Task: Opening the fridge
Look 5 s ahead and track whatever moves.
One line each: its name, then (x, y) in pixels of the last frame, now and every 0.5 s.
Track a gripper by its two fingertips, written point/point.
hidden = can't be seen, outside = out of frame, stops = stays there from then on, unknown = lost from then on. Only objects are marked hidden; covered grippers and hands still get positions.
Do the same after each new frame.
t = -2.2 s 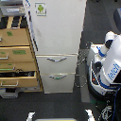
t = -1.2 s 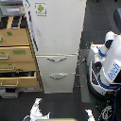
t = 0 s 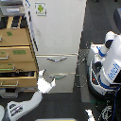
left gripper: (45, 70)/(54, 78) (45, 61)/(55, 68) (45, 52)/(55, 59) (43, 45)/(52, 51) (36, 40)/(46, 45) (31, 36)/(42, 41) (27, 35)/(38, 39) (26, 36)/(36, 39) (29, 38)/(36, 40) (32, 39)/(38, 40) (33, 40)/(36, 41)

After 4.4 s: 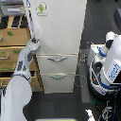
white fridge door: (56, 25) (56, 25) (56, 26) (55, 30) (58, 36) (75, 44) (92, 45) (100, 43) (102, 41) (104, 39) (105, 34)
left gripper: (32, 39)/(38, 40) (33, 39)/(36, 40) (33, 44)/(36, 45) (36, 53)/(39, 55) (27, 66)/(29, 69) (7, 80)/(10, 89) (17, 86)/(22, 99) (37, 85)/(42, 96) (48, 73)/(54, 82) (62, 56)/(67, 66) (89, 56)/(92, 67)

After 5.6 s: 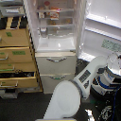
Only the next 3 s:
left gripper: (119, 55)/(119, 68) (119, 70)/(119, 87) (119, 85)/(119, 106) (118, 94)/(117, 118) (117, 93)/(115, 119) (99, 79)/(106, 103) (70, 64)/(77, 78)

